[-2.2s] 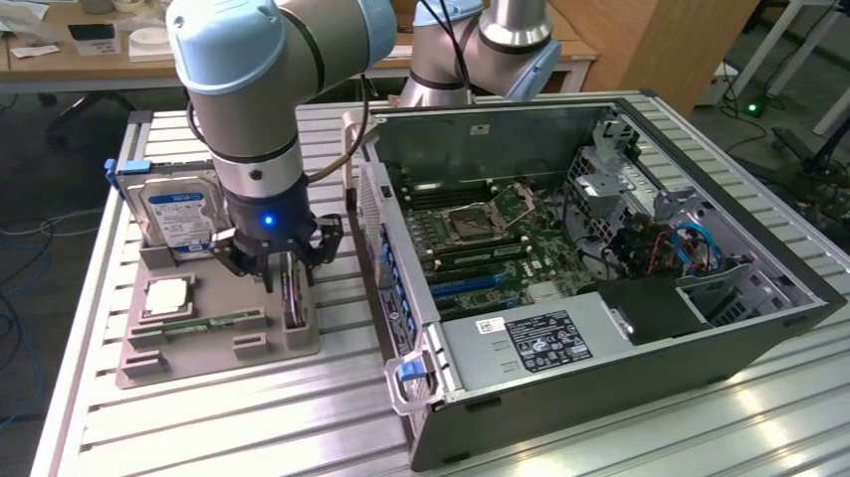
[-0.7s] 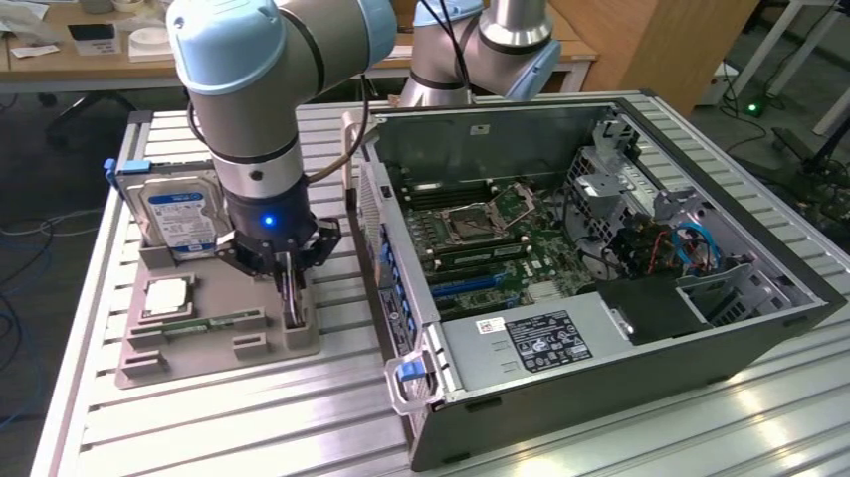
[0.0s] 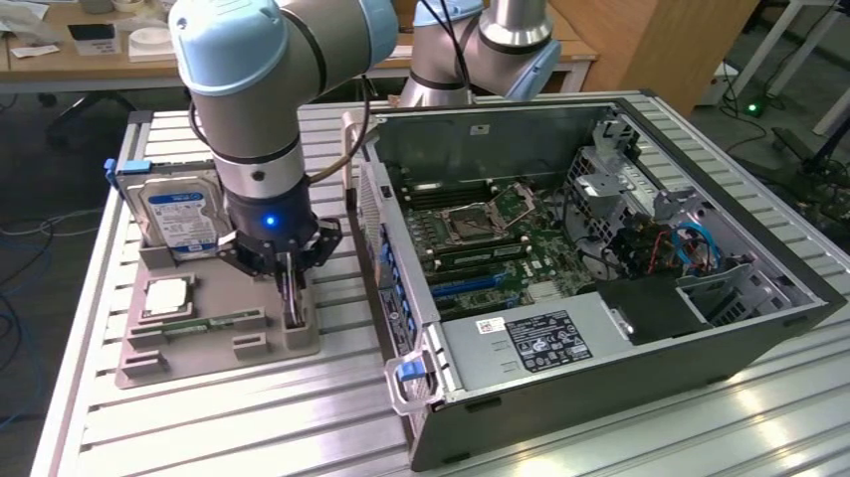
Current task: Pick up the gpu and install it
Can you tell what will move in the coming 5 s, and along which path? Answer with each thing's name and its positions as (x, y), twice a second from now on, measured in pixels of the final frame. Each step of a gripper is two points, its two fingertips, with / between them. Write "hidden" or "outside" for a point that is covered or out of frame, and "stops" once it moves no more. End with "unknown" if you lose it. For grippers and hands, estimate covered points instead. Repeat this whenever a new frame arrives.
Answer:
graphics card: (291, 278) (292, 278) (292, 278) (292, 278) (292, 278) (292, 278) (291, 275) (291, 273) (290, 270) (290, 268) (288, 259)
gripper: (301, 285)/(282, 288) (303, 284)/(285, 287) (303, 284)/(285, 287) (302, 285)/(286, 287) (302, 285)/(286, 287) (302, 285)/(286, 287) (302, 285)/(286, 287) (302, 284)/(286, 287) (301, 279)/(285, 282) (300, 272)/(284, 275) (299, 265)/(282, 267)

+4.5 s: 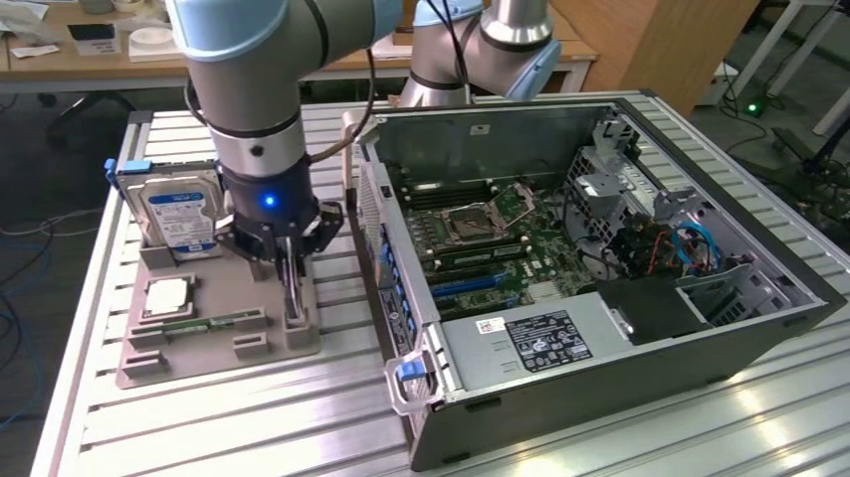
graphics card: (290, 268) (288, 259) (286, 251) (284, 240) (282, 229) (280, 218) (278, 206) (275, 191) (273, 178) (270, 169) (269, 165)
gripper: (300, 272)/(284, 275) (299, 265)/(282, 267) (298, 258)/(281, 260) (296, 248)/(279, 251) (294, 237)/(277, 239) (293, 226)/(275, 228) (291, 215)/(272, 217) (289, 202)/(270, 204) (287, 187)/(267, 189) (285, 175)/(265, 177) (282, 174)/(261, 176)

